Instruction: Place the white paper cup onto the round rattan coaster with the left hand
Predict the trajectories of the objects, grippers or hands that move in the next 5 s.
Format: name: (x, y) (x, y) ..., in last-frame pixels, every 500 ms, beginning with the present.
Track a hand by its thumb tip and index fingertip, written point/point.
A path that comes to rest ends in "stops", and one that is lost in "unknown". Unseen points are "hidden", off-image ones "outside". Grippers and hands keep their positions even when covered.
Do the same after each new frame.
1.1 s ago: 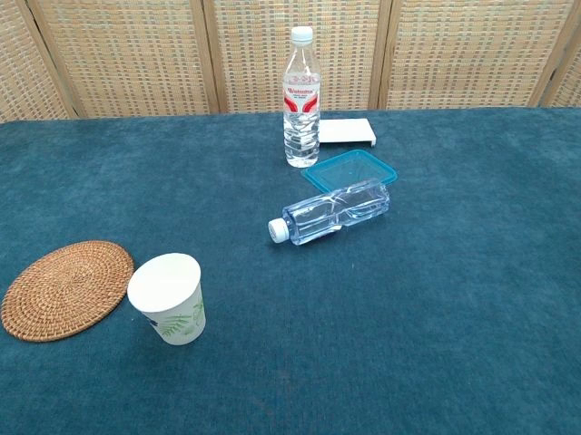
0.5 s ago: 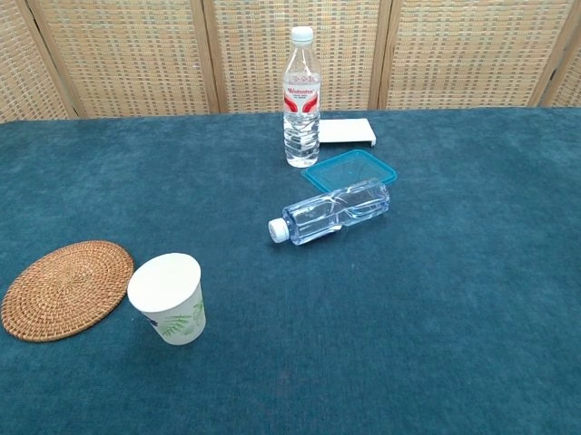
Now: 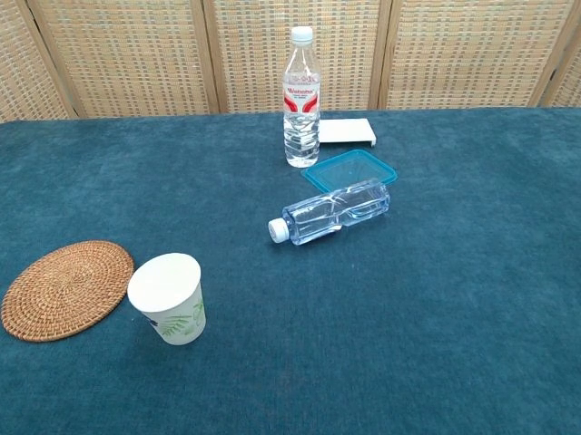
white paper cup with leaf print: (169, 297) (169, 297) (169, 297) (169, 297) (169, 297) (169, 297) (162, 294) (126, 265) (43, 238) (15, 254) (29, 251)
left robot hand: outside outside (7, 283)/(104, 169) (47, 306)/(175, 206) (100, 310)/(217, 227) (123, 329)/(223, 263) (132, 317)/(198, 282) (104, 283)/(161, 255) (22, 255)/(80, 226) (1, 272)/(51, 242) (3, 271)/(62, 229)

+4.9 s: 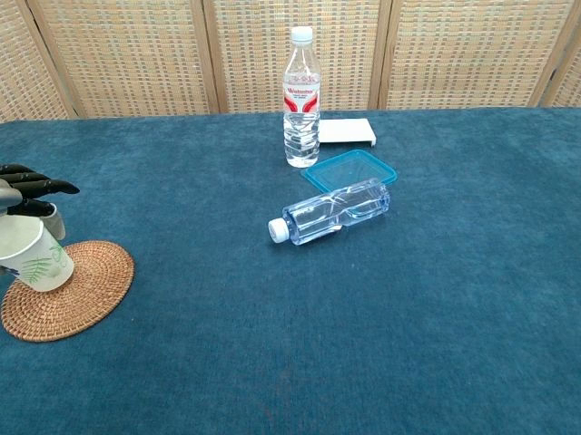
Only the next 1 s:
white paper cup with leaf print: (26, 250) (40, 257) (45, 259)
left robot hand: (4, 269)/(61, 238) (1, 278)/(67, 191) outside

